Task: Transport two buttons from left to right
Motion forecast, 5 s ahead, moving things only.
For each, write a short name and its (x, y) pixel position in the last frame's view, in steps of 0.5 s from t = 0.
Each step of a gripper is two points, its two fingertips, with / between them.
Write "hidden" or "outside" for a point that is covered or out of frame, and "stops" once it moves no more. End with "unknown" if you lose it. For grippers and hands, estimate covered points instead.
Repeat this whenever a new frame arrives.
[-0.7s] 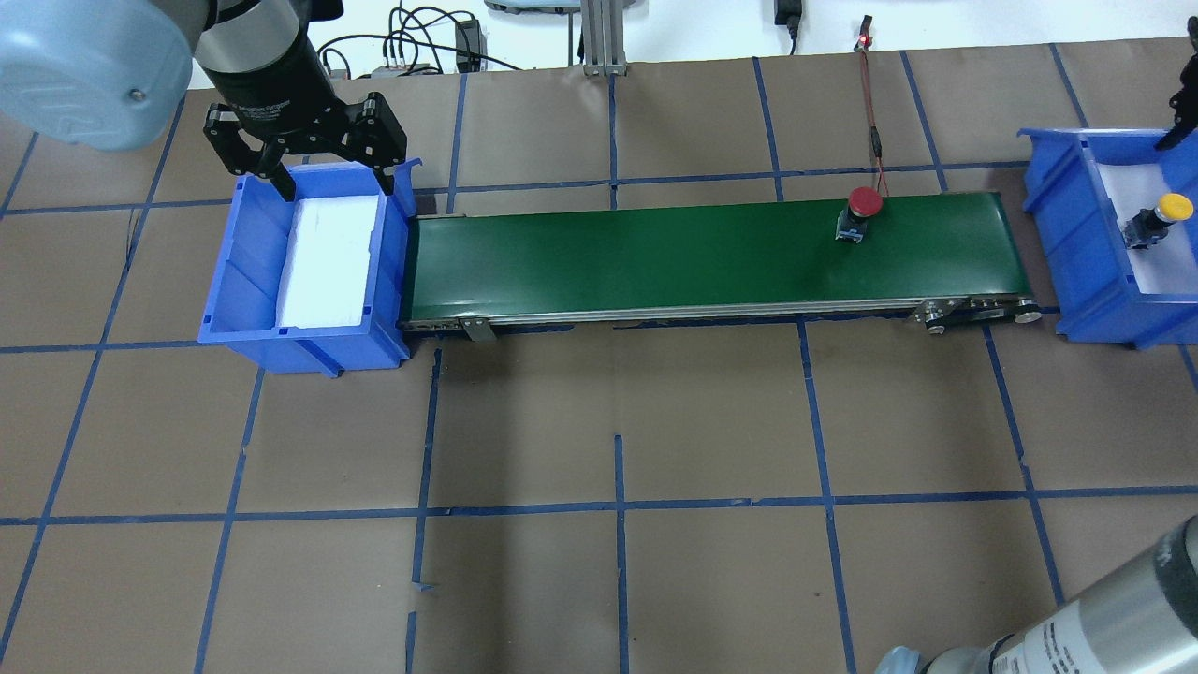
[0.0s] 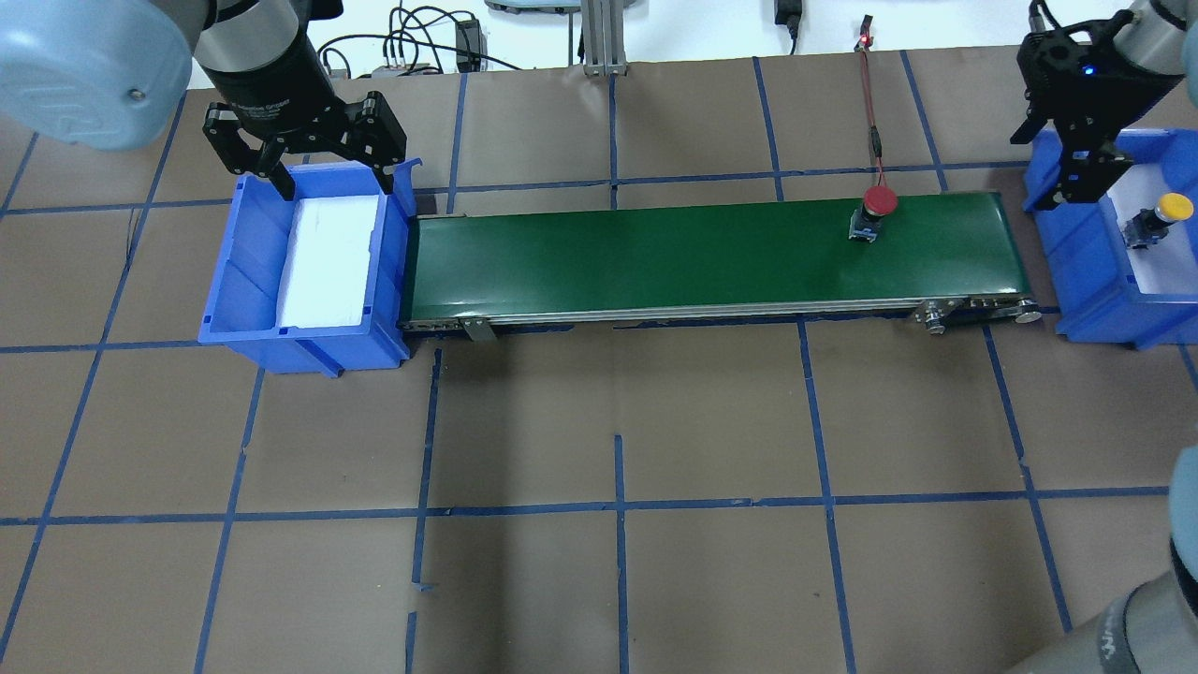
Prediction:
red push button: (872, 213) (882, 213) (891, 212) (900, 212) (908, 211) (916, 210) (941, 208) (1026, 202) (1112, 196) (1179, 194) (1156, 210)
robot's right gripper: (1042, 206)/(1020, 146) (966, 234)/(962, 177) (928, 254)/(924, 197) (920, 260)/(917, 203) (922, 255)/(918, 198) (921, 253)/(917, 196) (925, 223)/(922, 193) (964, 186)/(961, 163) (1131, 154)/(1124, 129) (1181, 207)/(1172, 184) (1145, 231)/(1136, 209)

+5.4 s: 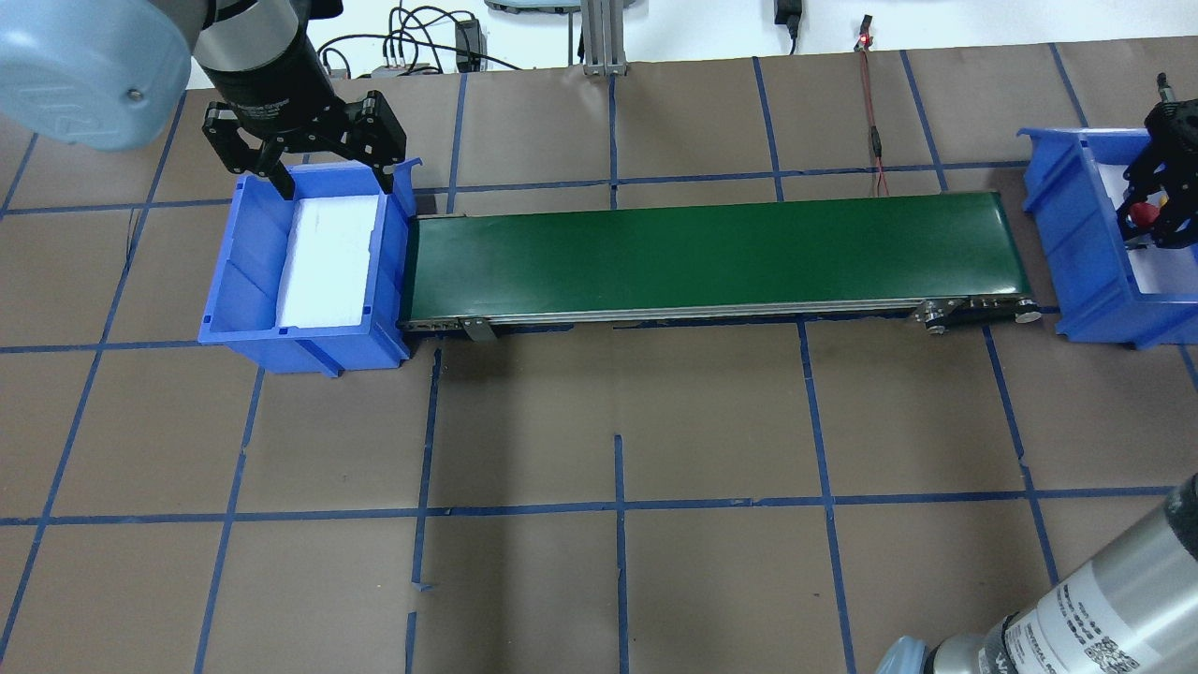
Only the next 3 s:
robot's right gripper: (1127, 242)/(1118, 221) (1124, 249)/(1109, 217) outside/(1177, 140) (1108, 151)/(1109, 88) (942, 149)/(975, 93) (844, 172)/(905, 128) (819, 172)/(904, 148)

